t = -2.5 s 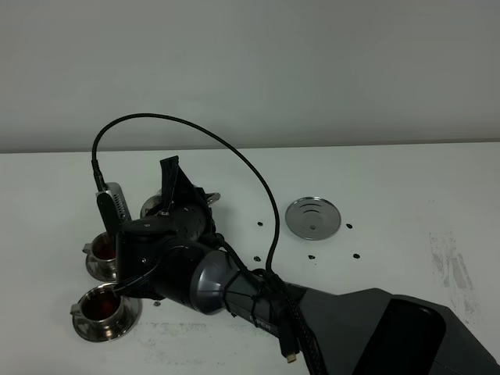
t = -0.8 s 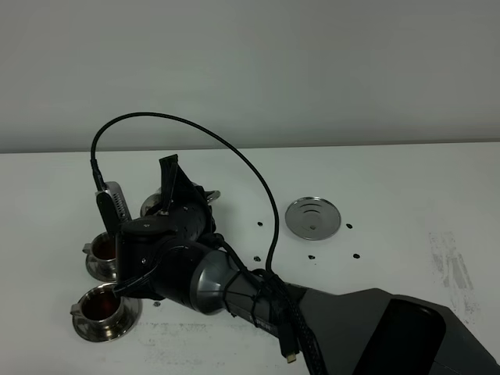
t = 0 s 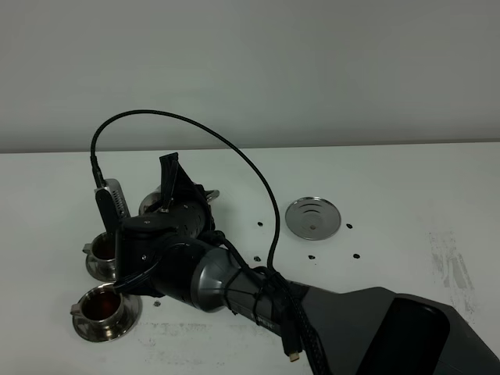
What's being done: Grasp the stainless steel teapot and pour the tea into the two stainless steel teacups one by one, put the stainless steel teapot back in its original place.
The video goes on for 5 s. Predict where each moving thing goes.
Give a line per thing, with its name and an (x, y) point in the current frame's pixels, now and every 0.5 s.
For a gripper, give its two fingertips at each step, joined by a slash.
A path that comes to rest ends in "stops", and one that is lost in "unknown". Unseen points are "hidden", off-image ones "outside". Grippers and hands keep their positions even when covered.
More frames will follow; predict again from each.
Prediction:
stainless steel teapot: (167, 215) (165, 219) hidden (186, 212) (178, 225) (182, 229) (187, 232) (222, 207) (272, 169) (304, 178) (310, 189)
black robot gripper: (199, 208)/(200, 195) (197, 213)/(199, 200) (196, 227)/(202, 216) (211, 239)/(221, 233) (201, 254)/(212, 248) (205, 257)/(215, 251) (208, 259)/(219, 253) (243, 235)/(254, 229) (293, 197)/(303, 191) (322, 208)/(332, 202) (326, 220)/(337, 214)

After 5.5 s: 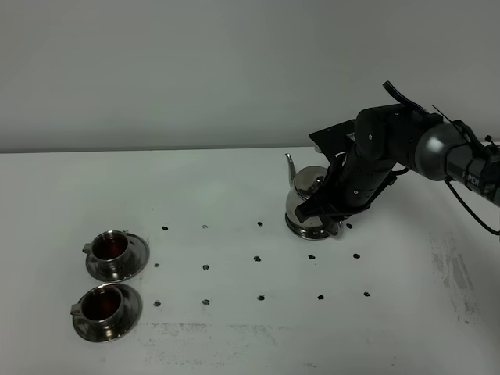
black robot gripper: (328, 231)/(338, 226) (330, 232)/(340, 227) (331, 233)/(343, 227) (325, 232)/(347, 226) (330, 222)/(360, 212) (405, 152)/(431, 156) outside outside outside outside outside

